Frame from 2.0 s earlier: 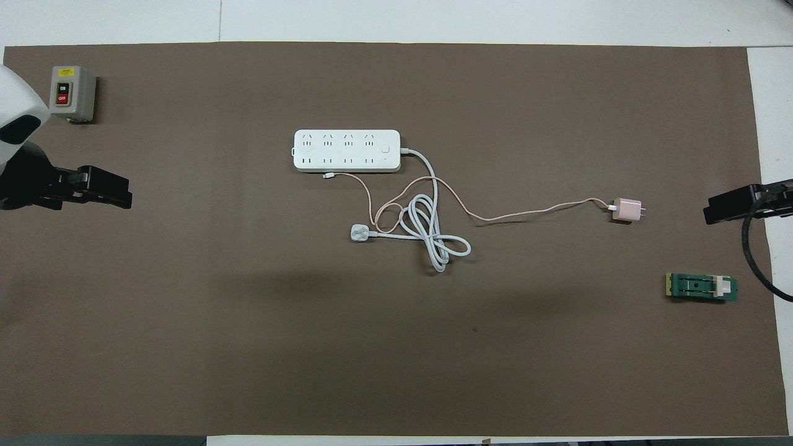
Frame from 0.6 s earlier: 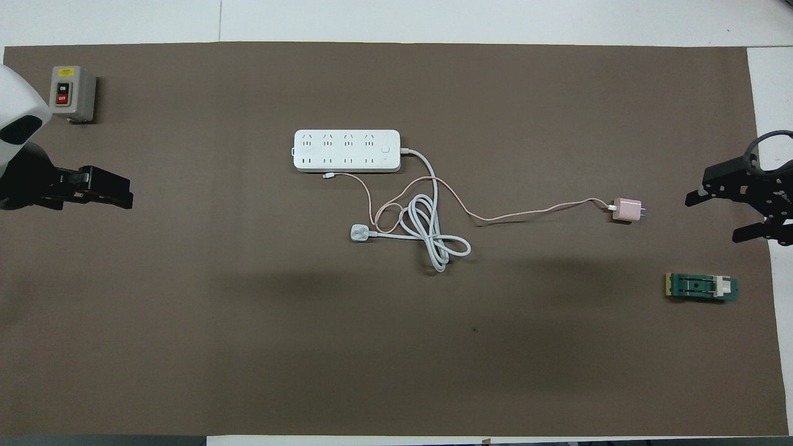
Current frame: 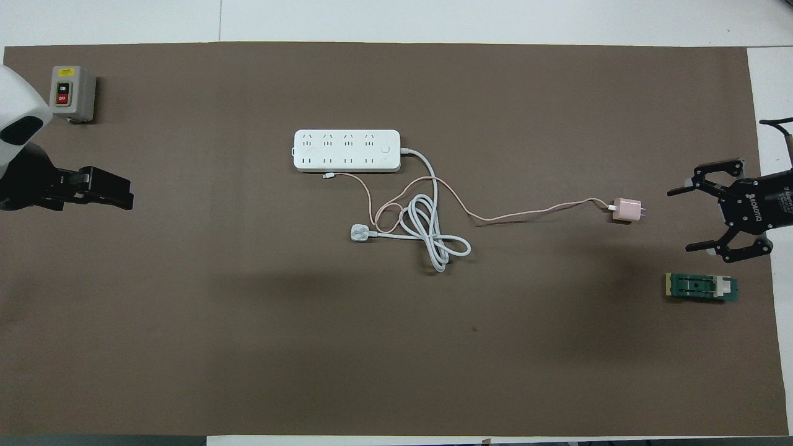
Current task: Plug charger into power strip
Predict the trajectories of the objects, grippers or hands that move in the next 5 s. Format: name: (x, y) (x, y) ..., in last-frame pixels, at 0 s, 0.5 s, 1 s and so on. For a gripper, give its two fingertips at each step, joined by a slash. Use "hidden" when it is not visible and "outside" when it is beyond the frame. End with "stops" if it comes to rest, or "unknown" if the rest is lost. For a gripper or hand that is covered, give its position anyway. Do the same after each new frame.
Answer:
pink charger: (627, 209) (627, 209) (627, 209) (627, 209) (627, 209) (625, 209) (615, 200) (592, 161) (510, 133) (416, 133) (380, 139)
robot's left gripper: (126, 201)/(60, 203) (126, 201)/(60, 203) (132, 204)/(66, 205) (150, 210)/(89, 211) (169, 210)/(118, 213) (187, 202)/(148, 211) (200, 197)/(173, 205) (226, 168)/(217, 183) (277, 127)/(281, 154) (320, 109)/(324, 131) (351, 114)/(356, 136)
robot's right gripper: (687, 245)/(669, 195) (664, 246)/(656, 199) (643, 239)/(634, 194) (634, 234)/(627, 191) (629, 233)/(624, 191) (622, 223)/(619, 201) (608, 216)/(604, 194) (589, 175)/(584, 149) (509, 144)/(503, 116) (413, 151)/(409, 122) (371, 158)/(369, 130)

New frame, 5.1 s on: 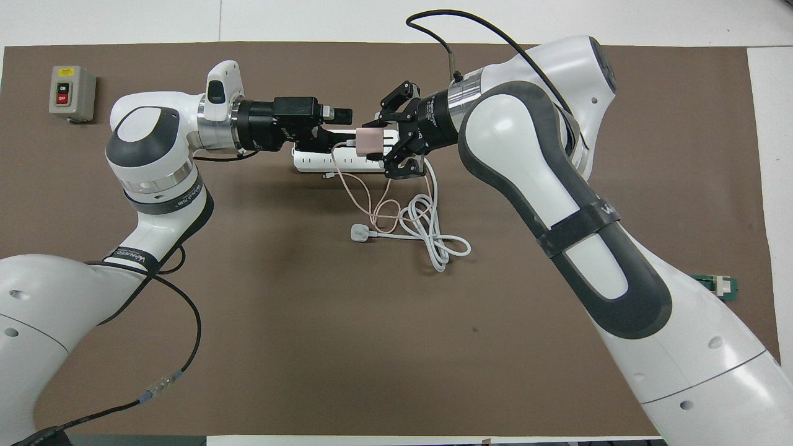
pink charger: (369, 141) (373, 136) (371, 135) (368, 134) (367, 134) (339, 131) (262, 127) (228, 143) (259, 159) (275, 145) hidden
robot's left gripper: (350, 116)/(356, 138) (349, 118)/(354, 140) (366, 126)/(367, 149) (372, 132)/(372, 144) (371, 134)/(372, 142) (343, 129)/(345, 136) (265, 129)/(270, 135) (225, 147)/(226, 149) (264, 171)/(256, 165) (275, 150)/(267, 137) (282, 148)/(276, 133)
robot's right gripper: (369, 157)/(367, 130) (372, 154)/(370, 126) (369, 151)/(367, 123) (367, 151)/(366, 123) (366, 153)/(364, 121) (367, 157)/(366, 104) (412, 136)/(411, 81) (504, 132)/(498, 72) (591, 156)/(556, 105) (673, 147)/(615, 122) (734, 151)/(664, 147)

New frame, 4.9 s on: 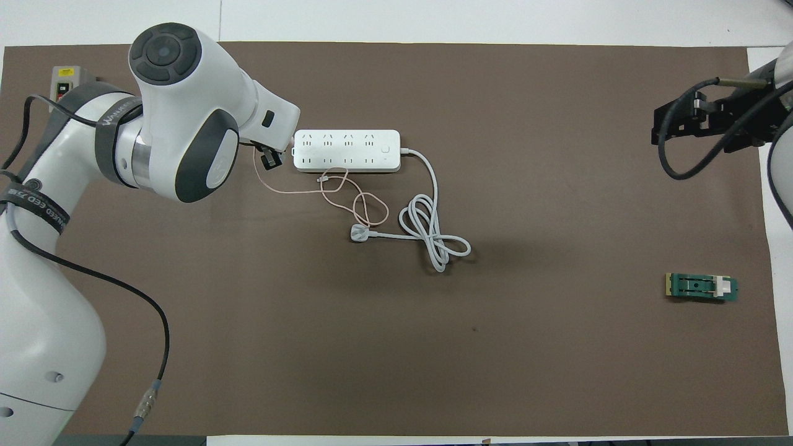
robot's left gripper: (279, 148)/(273, 133) (291, 153)/(287, 138) (291, 157)/(288, 142) (297, 160)/(295, 145) (298, 164)/(296, 149) stops
robot's right gripper: (725, 143)/(657, 135) (735, 184)/(667, 182) (750, 181)/(682, 179) (750, 186)/(682, 185) (748, 192)/(681, 191) stops

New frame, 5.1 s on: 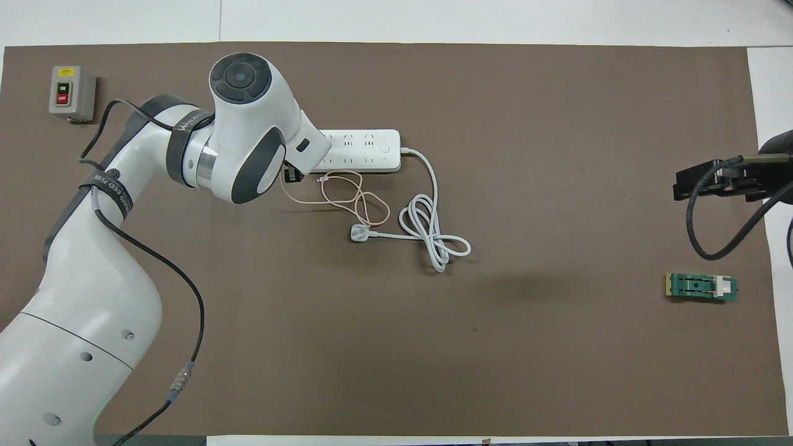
robot's left gripper: (301, 165)/(300, 150) (301, 165)/(301, 151) (303, 168)/(303, 151) (309, 178)/(309, 137) (274, 173)/(261, 126) (209, 203)/(170, 153) (143, 198)/(76, 171) (135, 208)/(62, 205) (122, 209)/(49, 210) (126, 205)/(58, 208) (128, 204)/(59, 207)

